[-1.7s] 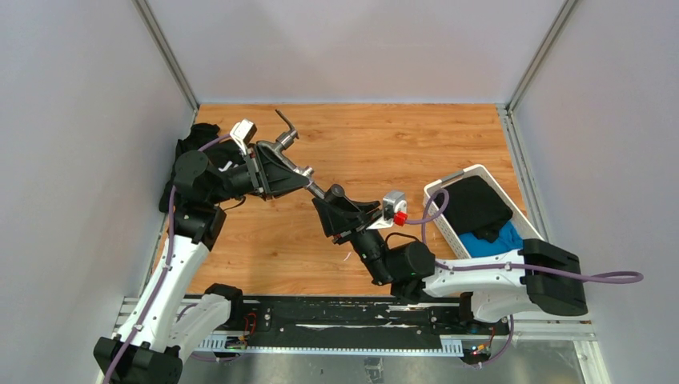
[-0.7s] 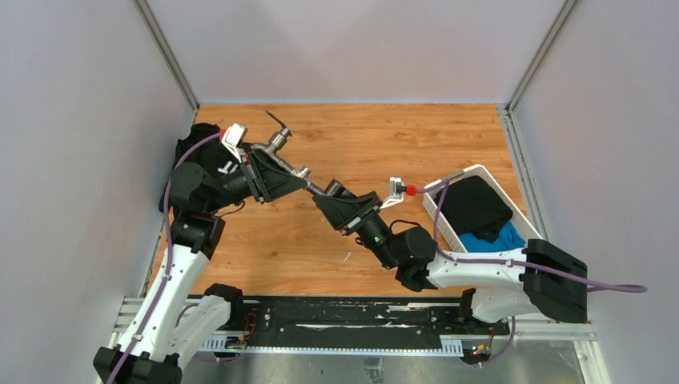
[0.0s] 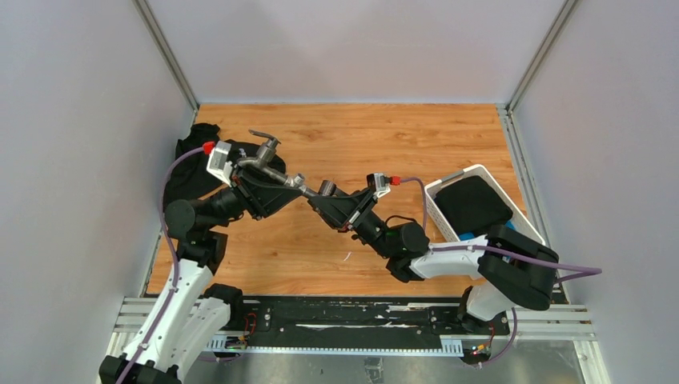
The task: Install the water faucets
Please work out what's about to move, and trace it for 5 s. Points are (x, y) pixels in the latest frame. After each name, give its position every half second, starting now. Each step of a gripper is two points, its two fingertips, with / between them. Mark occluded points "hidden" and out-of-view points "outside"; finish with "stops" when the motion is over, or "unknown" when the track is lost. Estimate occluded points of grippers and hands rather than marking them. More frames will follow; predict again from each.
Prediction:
metal faucet with lever handle: (269, 161) (269, 163) (270, 161) (271, 159) (276, 179) (276, 195) (272, 198) (265, 200) (255, 201) (252, 203) (255, 207)
dark metal tee pipe fitting: (321, 193) (319, 194) (317, 192) (317, 191) (321, 205) (320, 219) (313, 226) (309, 231) stops
robot's left gripper: (302, 187)/(302, 192) (302, 187)/(301, 194) (301, 185)/(300, 192) (302, 182)/(302, 188) (305, 195)/(306, 197) (304, 216)/(305, 216) (299, 215)/(300, 215) (297, 216)/(299, 215) (275, 217)/(280, 214) (269, 230)/(274, 227) (267, 238)/(274, 235)
robot's right gripper: (313, 195)/(310, 196) (313, 197)/(308, 200) (309, 194)/(303, 200) (311, 191)/(306, 198) (314, 202)/(311, 209) (316, 219)/(314, 226) (316, 220)/(314, 232) (320, 215)/(317, 229) (307, 225)/(310, 236) (319, 218)/(333, 220) (322, 228)/(340, 229)

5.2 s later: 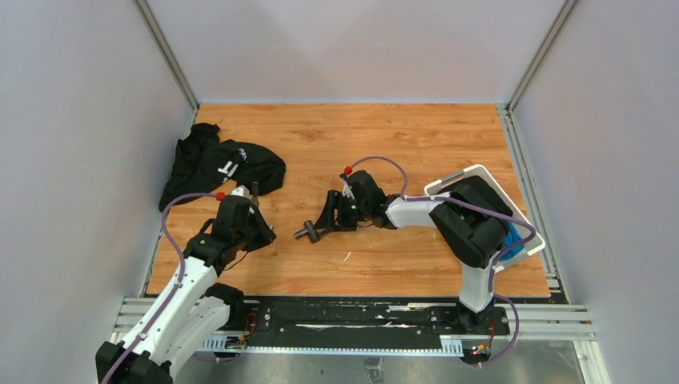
metal faucet with lever handle: (257, 209) (258, 209) (267, 207) (282, 206) (296, 205) (308, 204) (307, 204) (318, 202) (324, 211) (325, 220) (339, 221)
dark metal tee pipe fitting: (309, 231) (305, 231) (316, 224) (342, 222) (369, 219) (392, 217) stops
robot's left gripper: (267, 237)/(274, 234) (269, 236)/(275, 233) (275, 237)/(282, 235) (301, 233)/(307, 233) (307, 231)/(313, 231) (306, 225)/(313, 225) (307, 220)/(314, 221) (316, 219)/(323, 220) (313, 235)/(319, 236) (312, 234)/(321, 236) (312, 222)/(330, 227)
robot's right gripper: (316, 227)/(329, 229) (320, 231)/(321, 232) (331, 223)/(332, 224) (383, 211)/(384, 211) (401, 219)/(403, 219) (402, 220)/(403, 220) (403, 220)/(404, 220) (405, 220)/(406, 220) stops

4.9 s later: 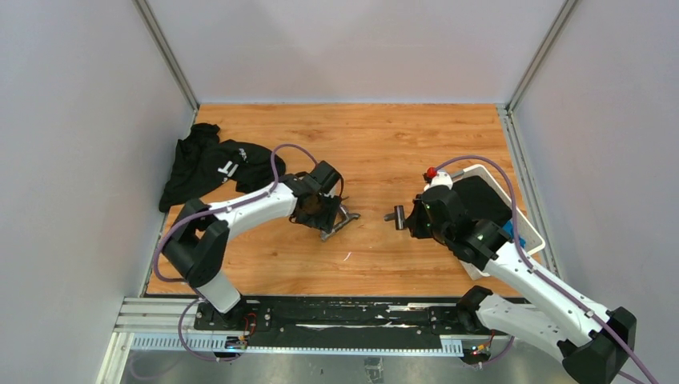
dark metal tee pipe fitting: (398, 217) (379, 220) (361, 226) (343, 232) (338, 237) (337, 245) (336, 247) (336, 247) (339, 229) (336, 215) (320, 223)
robot's left gripper: (312, 225)/(329, 230) (315, 206)/(334, 212) (326, 226)/(335, 243) (333, 235)/(336, 246) (333, 242)/(333, 246) (331, 246)/(332, 250) (330, 250)/(330, 254) (328, 250)/(328, 254) (306, 218)/(315, 246) (290, 203)/(303, 235) (296, 204)/(306, 234)
robot's right gripper: (409, 220)/(411, 220) (393, 222)/(395, 222) (365, 232)/(365, 231) (360, 231)/(360, 230) (360, 246)/(361, 227) (343, 250)/(341, 231) (335, 259)/(332, 246) (332, 258)/(331, 253) (342, 236)/(343, 235) (335, 221)/(336, 226) (314, 229)/(317, 236)

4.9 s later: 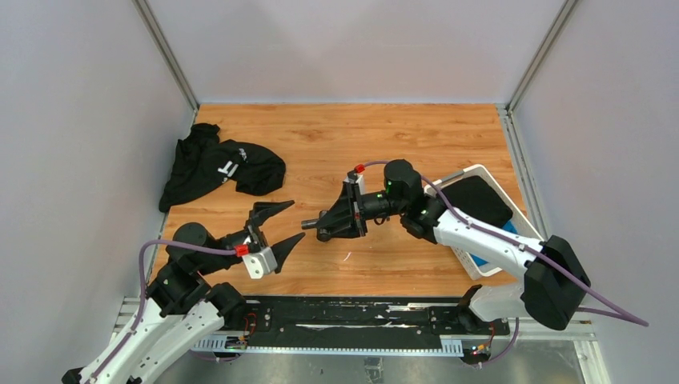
dark metal tee pipe fitting: (320, 223) (315, 221) (313, 221) (312, 222) (314, 223) (328, 222) (339, 222) (347, 223) stops
robot's left gripper: (295, 203)/(306, 233) (302, 215)/(307, 239) (304, 217)/(307, 230) (303, 219)/(305, 226) (301, 223)/(303, 231) (320, 226)/(321, 232) (335, 229)/(335, 235) (335, 231)/(335, 236) (335, 234)/(336, 239) stops
robot's right gripper: (316, 228)/(319, 234) (310, 226)/(312, 233) (308, 226)/(310, 233) (306, 222)/(309, 235) (348, 198)/(347, 215) (390, 208)/(395, 201) (378, 228)/(377, 204) (347, 237)/(342, 212) (338, 237)/(335, 224) stops

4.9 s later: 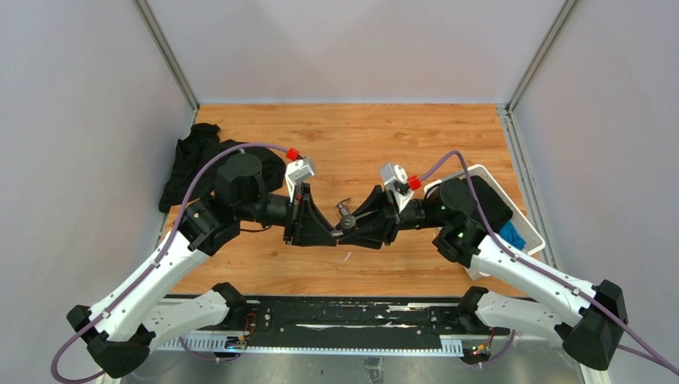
dark metal tee pipe fitting: (348, 223) (347, 223) (367, 218) (375, 215) (373, 214) (372, 213) (371, 214) (372, 215) (372, 216) (375, 216) (394, 210)
robot's left gripper: (336, 236)/(336, 241) (334, 229)/(335, 243) (326, 213)/(333, 232) (346, 210)/(352, 208) (358, 218)/(360, 215) (358, 215)/(358, 214) (358, 215)/(358, 214) (357, 215)/(358, 214) (357, 217)/(357, 216) (358, 218)/(359, 216) (313, 200)/(339, 203)
robot's right gripper: (338, 239)/(336, 228) (339, 235)/(338, 225) (362, 224)/(364, 215) (365, 219)/(368, 209) (359, 219)/(361, 209) (358, 218)/(361, 207) (366, 227)/(372, 207) (356, 228)/(360, 213) (358, 223)/(360, 216) (361, 226)/(363, 217) (385, 213)/(391, 207)

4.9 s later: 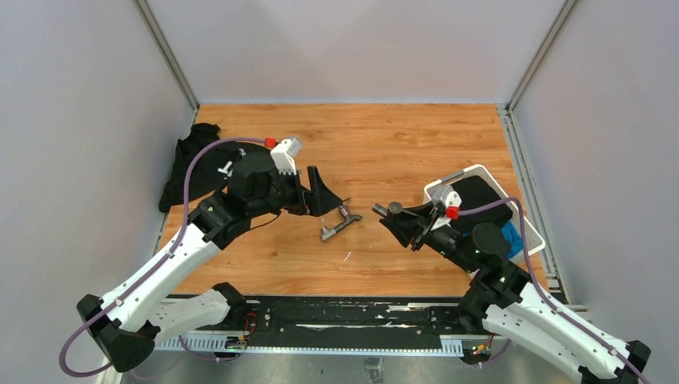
metal faucet with lever handle: (339, 221) (339, 221) (338, 220) (333, 216) (327, 217) (324, 221) (323, 221) (322, 220) (321, 220) hidden (309, 163)
dark metal tee pipe fitting: (393, 210) (406, 205) (415, 203) (415, 204) (414, 205) (413, 206) (409, 208) (407, 208) (407, 208) (406, 210) (387, 205)
robot's left gripper: (318, 197)/(341, 200) (314, 218)/(339, 233) (332, 225)/(345, 238) (337, 227)/(338, 228) (319, 210)/(322, 210) (310, 222)/(325, 225) (302, 222)/(329, 226) (303, 233)/(323, 236) (309, 233)/(322, 235) (309, 231)/(321, 233) (301, 184)/(311, 181)
robot's right gripper: (382, 215)/(388, 209) (403, 209)/(410, 206) (405, 209)/(412, 206) (405, 210)/(412, 207) (405, 211)/(412, 208) (405, 212)/(412, 209) (400, 214)/(407, 210) (399, 214)/(406, 211) (398, 215)/(405, 211) (397, 216)/(404, 212) (386, 212)/(392, 207)

